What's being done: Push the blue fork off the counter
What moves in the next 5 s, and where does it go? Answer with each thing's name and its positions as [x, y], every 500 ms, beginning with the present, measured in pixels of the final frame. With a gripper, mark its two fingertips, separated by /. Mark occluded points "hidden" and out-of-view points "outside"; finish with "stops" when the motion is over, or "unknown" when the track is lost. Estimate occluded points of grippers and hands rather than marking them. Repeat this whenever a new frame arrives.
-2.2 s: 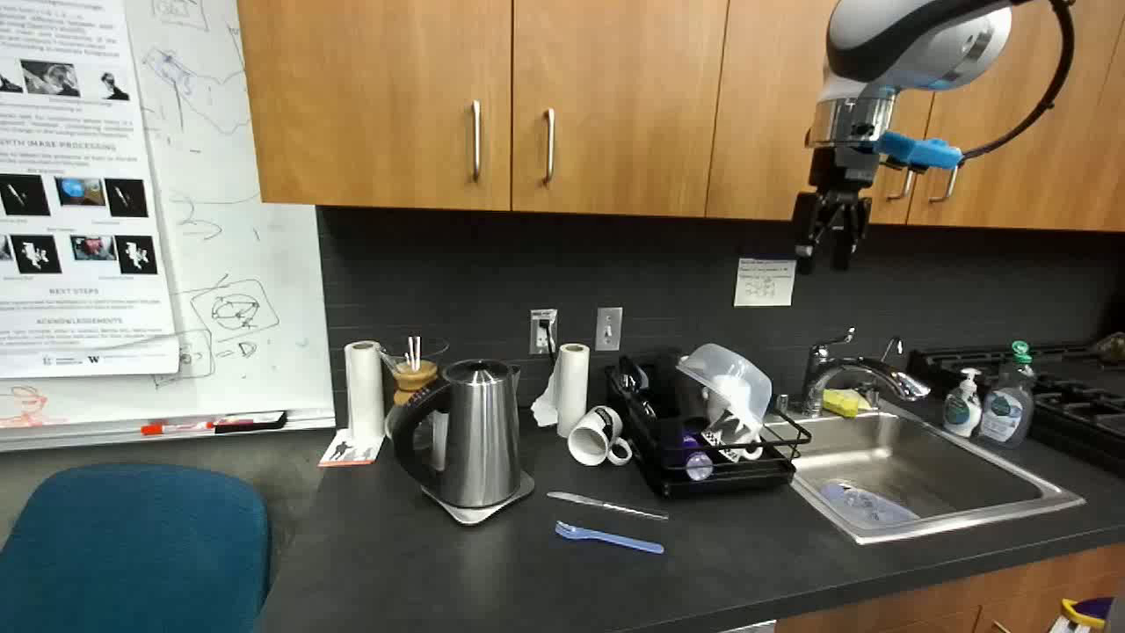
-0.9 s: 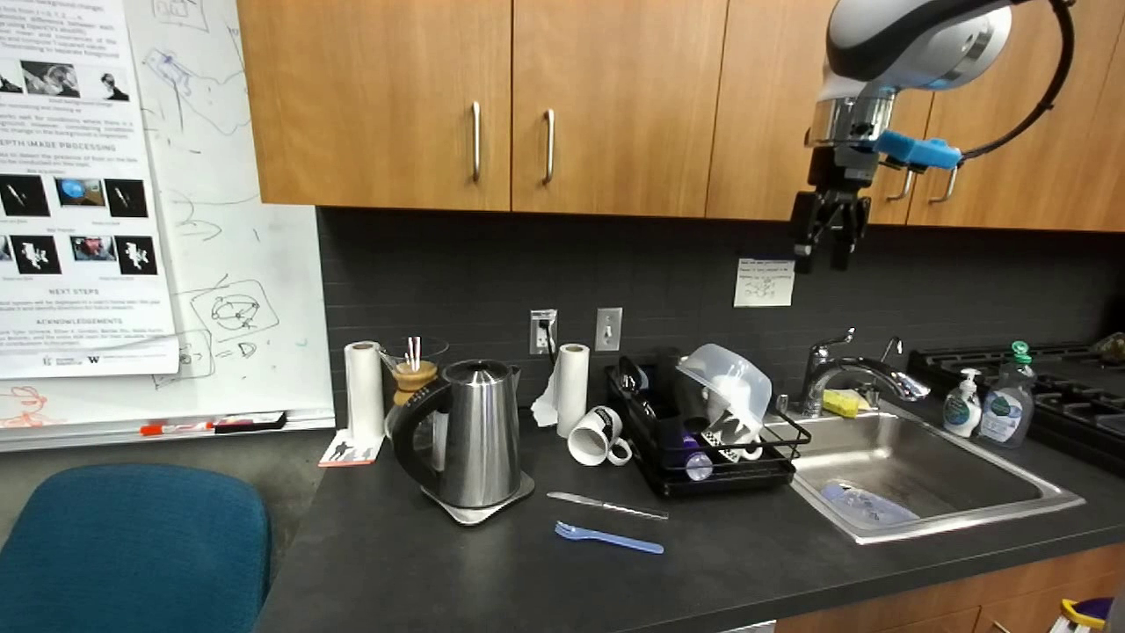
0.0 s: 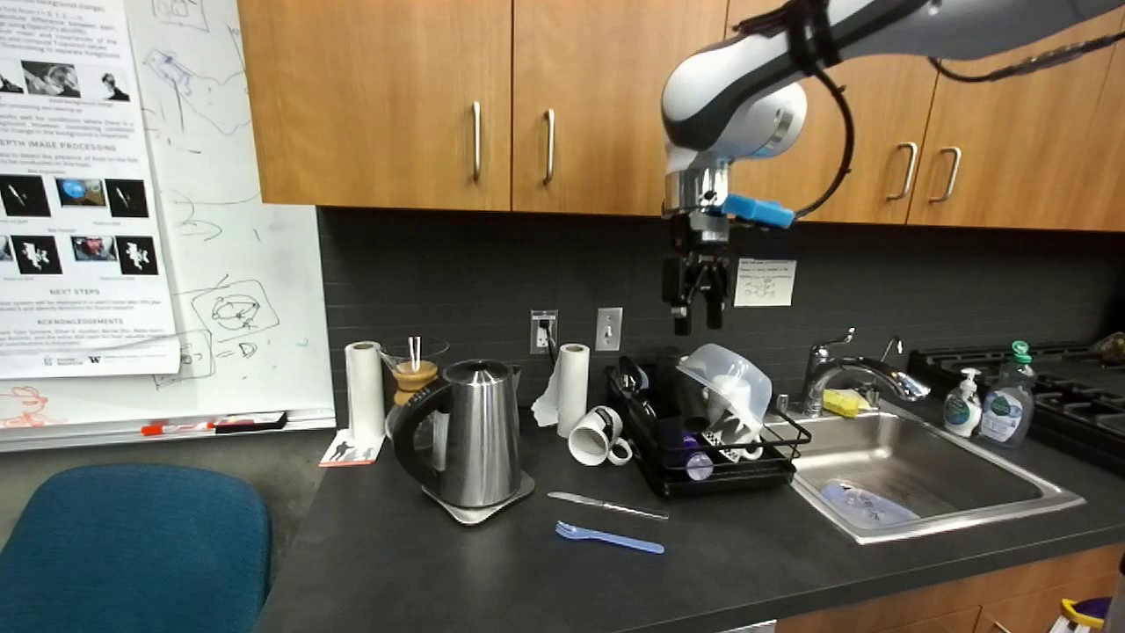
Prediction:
gripper: [715, 331]/[686, 337] [685, 380]/[657, 390] [632, 405]/[597, 416] [627, 438]/[584, 452] [626, 480]/[578, 493] [607, 485]/[558, 498] [608, 487]/[558, 501] [608, 492]/[558, 506] [620, 515]/[571, 529] [616, 531]/[593, 538] [605, 527]/[605, 527]

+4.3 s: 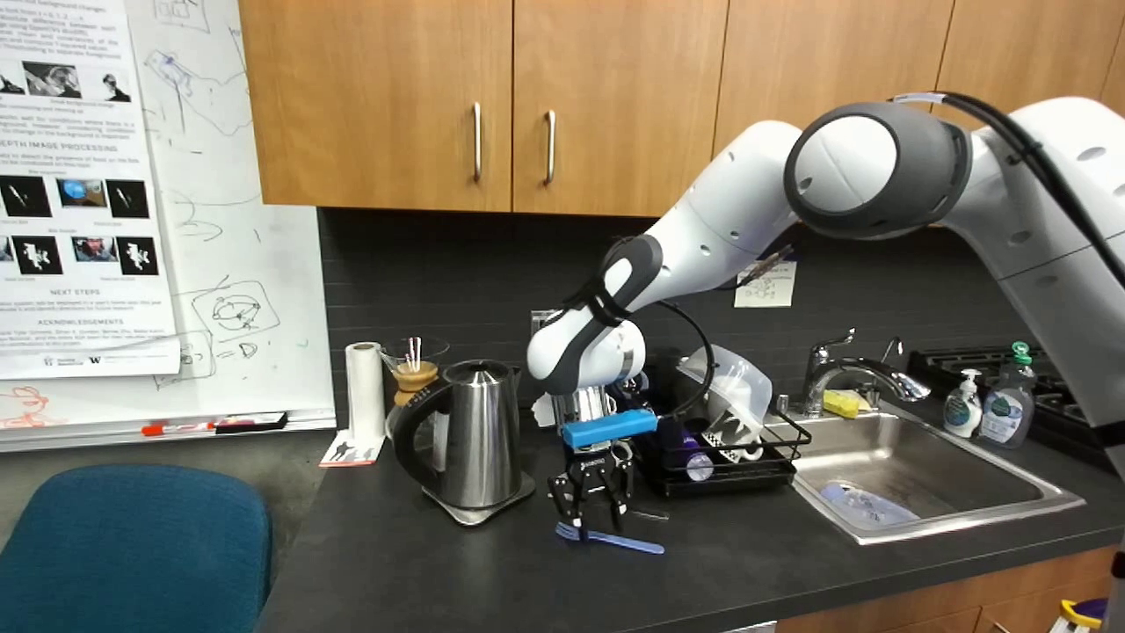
blue plastic fork: [608, 538] [608, 538] [608, 538] [608, 538] [608, 538] [608, 542] [608, 546] [607, 550] [606, 552] [607, 557] [609, 571]
gripper: [620, 529]/[587, 539] [607, 530]/[603, 532] [609, 516]/[609, 517] [612, 522]/[612, 522] [605, 526]/[605, 526] [596, 530]/[595, 530] [592, 534]/[591, 535] [591, 541]/[591, 542] [590, 545]/[589, 545] [589, 548]/[589, 548] [589, 571]/[589, 571]

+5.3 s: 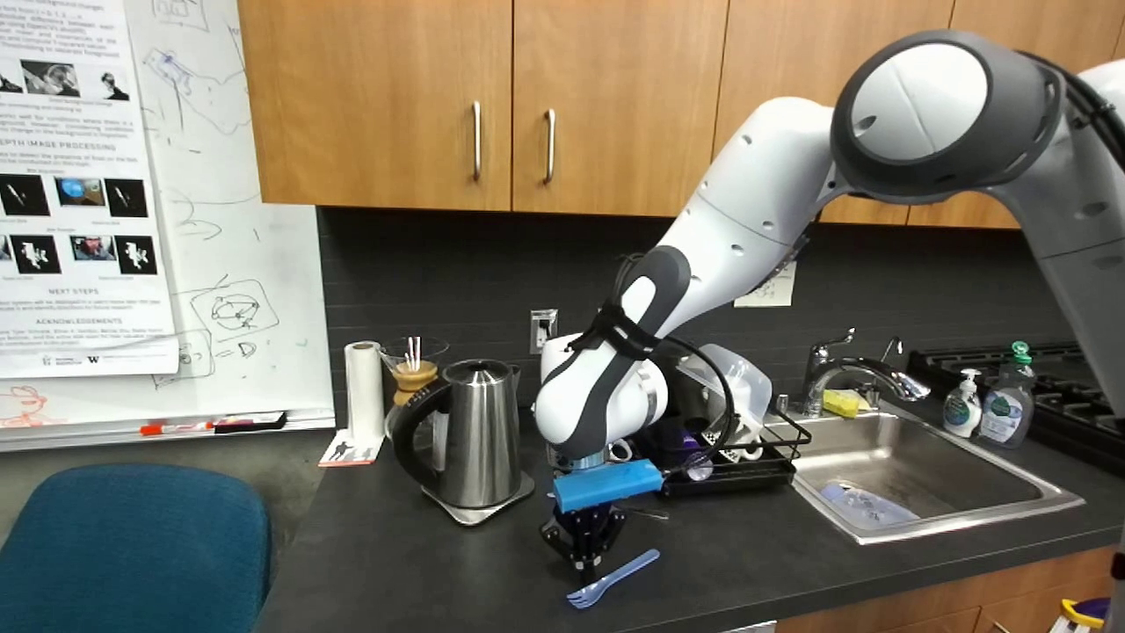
blue plastic fork: [613, 578] [618, 585] [629, 594] [636, 601] [640, 607] [660, 614] hidden hidden hidden hidden hidden
gripper: [590, 581]/[589, 581] [591, 591]/[591, 591] [600, 614]/[599, 614] [607, 624]/[607, 624] [616, 629]/[615, 629] outside outside outside outside outside outside

